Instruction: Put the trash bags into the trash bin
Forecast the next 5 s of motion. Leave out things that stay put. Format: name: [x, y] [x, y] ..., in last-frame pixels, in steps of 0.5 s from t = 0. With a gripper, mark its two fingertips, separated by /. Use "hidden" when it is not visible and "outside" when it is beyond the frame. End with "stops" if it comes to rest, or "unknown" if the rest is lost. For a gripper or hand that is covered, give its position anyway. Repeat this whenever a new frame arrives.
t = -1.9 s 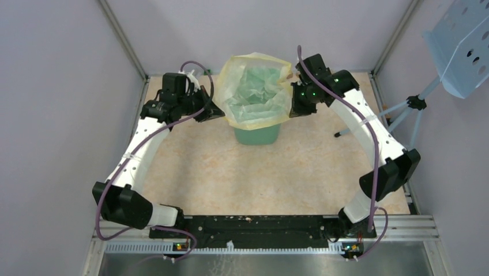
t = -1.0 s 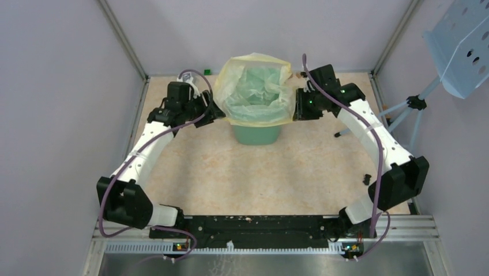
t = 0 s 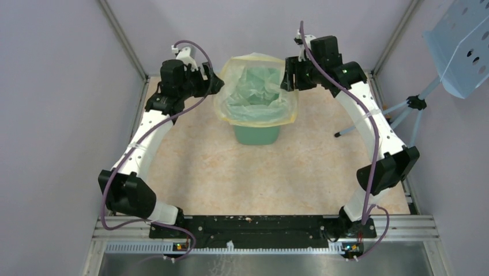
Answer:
translucent yellow trash bag: [256, 91] [255, 91] [255, 91] [256, 91] [258, 99] [260, 109] [262, 109] [260, 109] [261, 108] [264, 105] [266, 113]
green trash bin: [257, 105] [257, 105] [257, 105] [257, 105] [258, 111] [261, 119] stops
robot's left gripper: [207, 85]/[222, 82] [215, 78]/[215, 78] [217, 81]/[217, 81] [229, 90]/[229, 90] [235, 102]/[235, 102] [234, 105]/[234, 105] [230, 100]/[230, 100] [225, 93]/[225, 93] [223, 91]/[223, 91] [228, 91]/[228, 91] [232, 99]/[232, 99]
robot's right gripper: [282, 86]/[294, 84] [291, 85]/[291, 85] [296, 86]/[296, 86] [287, 92]/[288, 92] [286, 107]/[286, 108] [294, 110]/[300, 110] [293, 81]/[307, 78] [263, 82]/[275, 70] [261, 76]/[262, 74] [261, 60]/[261, 60] [269, 79]/[269, 79]

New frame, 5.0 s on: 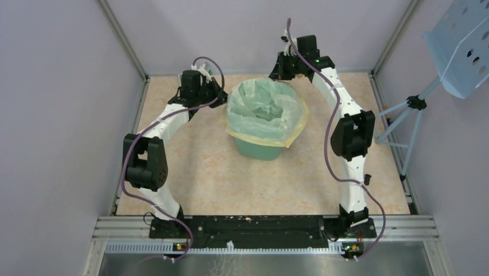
robot's left gripper: [232, 99]/[232, 99] [233, 106]/[233, 106] [215, 102]/[221, 98] [209, 118]/[219, 109] [219, 128]/[223, 123] [222, 128]/[224, 125] [225, 129]/[225, 129] [227, 134]/[227, 134] [221, 124]/[221, 124] [217, 123]/[220, 119] [214, 115]/[221, 107]
robot's right gripper: [269, 79]/[269, 79] [270, 87]/[270, 88] [288, 80]/[302, 84] [300, 97]/[311, 100] [305, 110]/[311, 112] [304, 113]/[304, 113] [301, 124]/[302, 124] [297, 132]/[297, 133] [301, 129]/[302, 129] [307, 109]/[317, 111] [274, 83]/[275, 83]

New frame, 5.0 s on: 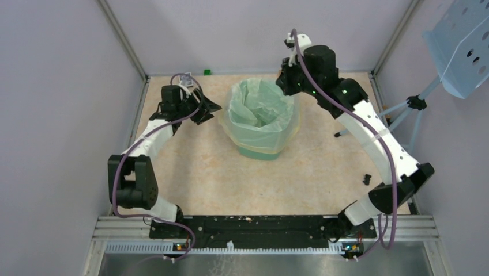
translucent yellow trash bag: [261, 116] [261, 117] [262, 118] [267, 114] [265, 117] [266, 112] [263, 111] [262, 110] [262, 110] [262, 109] [266, 108]
green trash bin: [261, 120] [261, 120] [262, 120] [269, 114] [266, 117] [267, 111] [264, 110] [263, 110] [263, 110] [264, 110] [268, 109]
robot's left gripper: [213, 115]/[220, 107] [224, 118]/[226, 116] [231, 121]/[231, 121] [231, 122]/[231, 122] [231, 123]/[231, 123] [229, 125]/[232, 121] [227, 118]/[231, 113] [230, 116]/[235, 112] stops
robot's right gripper: [277, 82]/[277, 82] [252, 120]/[253, 120] [264, 135]/[264, 135] [270, 137]/[271, 137] [269, 136]/[270, 135] [269, 138]/[270, 138] [265, 128]/[265, 128] [263, 137]/[264, 137] [264, 144]/[264, 144] [270, 142]/[270, 142] [259, 148]/[259, 148]

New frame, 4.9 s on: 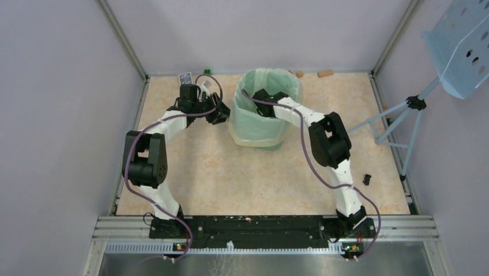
robot's left gripper: [231, 119]/[236, 115] [232, 119]/[236, 115] [231, 121]/[236, 117] [228, 118]/[233, 114] [224, 114]/[229, 111] [218, 106]/[225, 103] [208, 125]/[223, 120] [192, 145]/[209, 138] [185, 139]/[203, 132] [176, 141]/[195, 137] [182, 133]/[201, 135]
robot's right gripper: [264, 146]/[264, 146] [275, 143]/[276, 143] [272, 143]/[272, 142] [268, 125]/[268, 125] [267, 104]/[268, 104] [284, 90]/[285, 90] [310, 129]/[330, 128] [326, 141]/[346, 145] [333, 136]/[353, 139] [329, 130]/[350, 132] [330, 130]/[350, 132]

